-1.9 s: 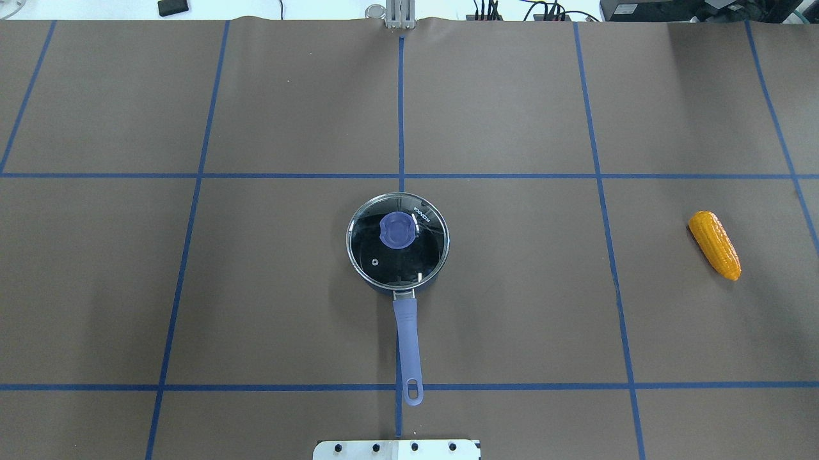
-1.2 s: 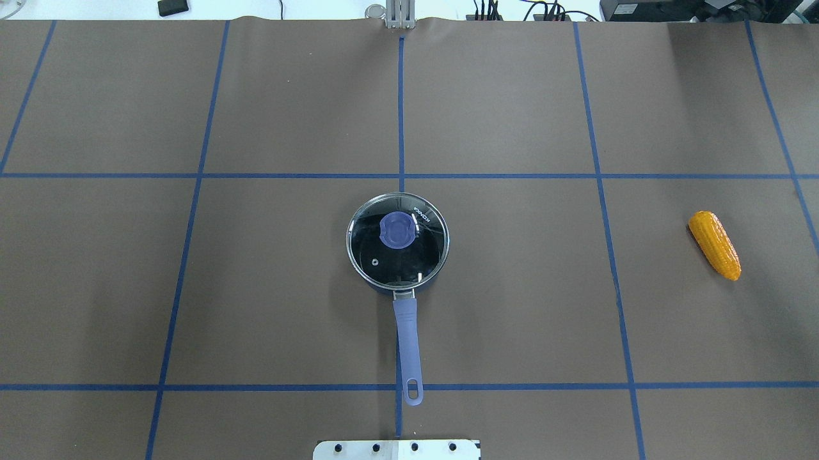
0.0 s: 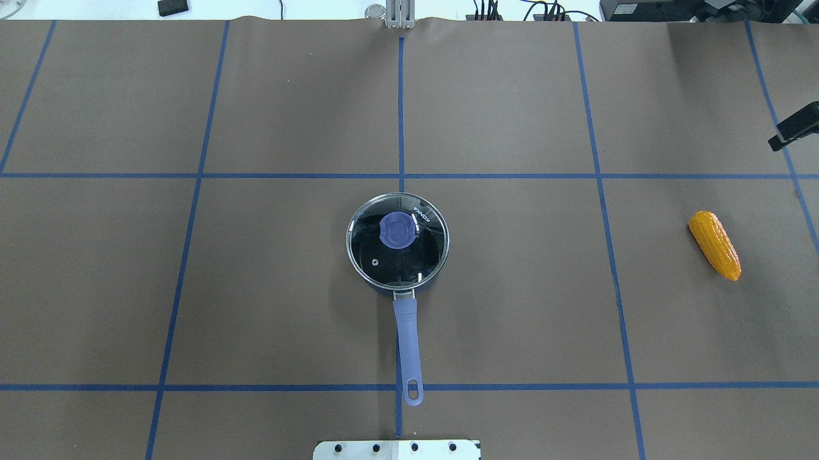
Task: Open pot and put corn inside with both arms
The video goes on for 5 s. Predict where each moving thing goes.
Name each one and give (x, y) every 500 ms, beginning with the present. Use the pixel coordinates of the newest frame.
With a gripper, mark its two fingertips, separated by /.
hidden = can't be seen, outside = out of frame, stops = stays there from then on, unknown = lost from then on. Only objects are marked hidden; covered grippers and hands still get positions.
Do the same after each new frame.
robot's left gripper: outside (83, 156)/(145, 139) (224, 227)/(290, 208) (298, 230)/(359, 211) (337, 222)/(394, 206) (362, 215)/(415, 201) (368, 212)/(421, 204) (369, 223)/(422, 219) (375, 239)/(425, 236) (383, 240)/(417, 239) (384, 239)/(418, 238)
robot's right gripper: (771, 147)/(816, 137) (719, 169)/(763, 164) (703, 202)/(746, 196) (702, 220)/(745, 213) (695, 235)/(738, 226) stops

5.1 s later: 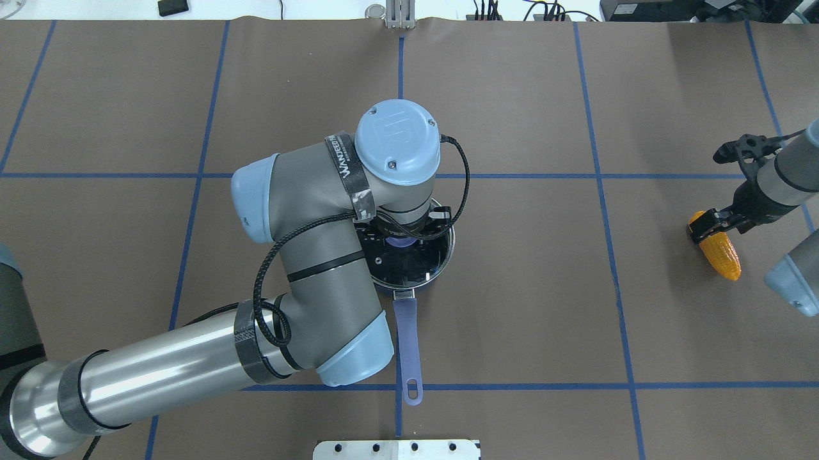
glass lid with blue knob: (403, 239) (401, 237) (389, 231) (326, 222) (258, 222) (193, 221) (135, 219) (115, 218) (103, 218) stops
yellow corn cob: (715, 245) (716, 245) (715, 242) (705, 225) (667, 181) (617, 164) (551, 182) (515, 202) (486, 222) (464, 237) (462, 240)
robot's left gripper: (384, 238)/(418, 237) (382, 238)/(418, 236) (370, 228)/(405, 227) (301, 219)/(336, 222) (228, 217)/(262, 224) (166, 216)/(198, 225) (106, 211)/(136, 223) (86, 209)/(113, 221) (72, 211)/(98, 222) stops
robot's right gripper: (695, 239)/(737, 229) (697, 241)/(734, 233) (701, 240)/(721, 236) (690, 219)/(710, 215) (664, 160)/(687, 160) (601, 147)/(626, 150) (535, 165)/(560, 170) (486, 196)/(511, 201) (459, 214)/(485, 220) (454, 219)/(480, 224) (452, 220)/(477, 225)

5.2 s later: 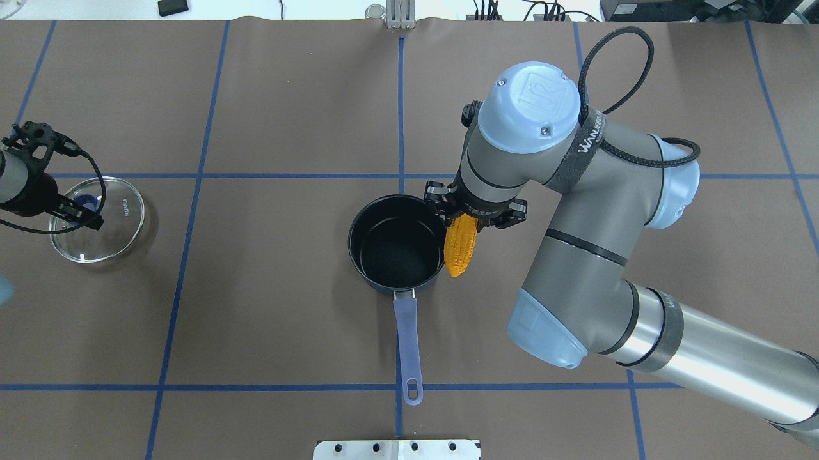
yellow corn cob: (461, 241) (435, 246) (411, 248) (405, 241) (408, 246) (412, 253) stops
robot's left gripper: (72, 212)/(99, 224) (72, 210)/(102, 223) (61, 202)/(101, 220) (51, 203)/(92, 221) (50, 203)/(91, 220) (48, 200)/(89, 218) (13, 171)/(55, 188) outside outside outside outside
robot's right gripper: (450, 222)/(476, 227) (428, 231)/(454, 236) (403, 229)/(428, 233) (398, 223)/(422, 227) (394, 222)/(423, 227) (388, 196)/(440, 205) (518, 122)/(570, 125) (668, 117)/(715, 107) (780, 128)/outside outside outside

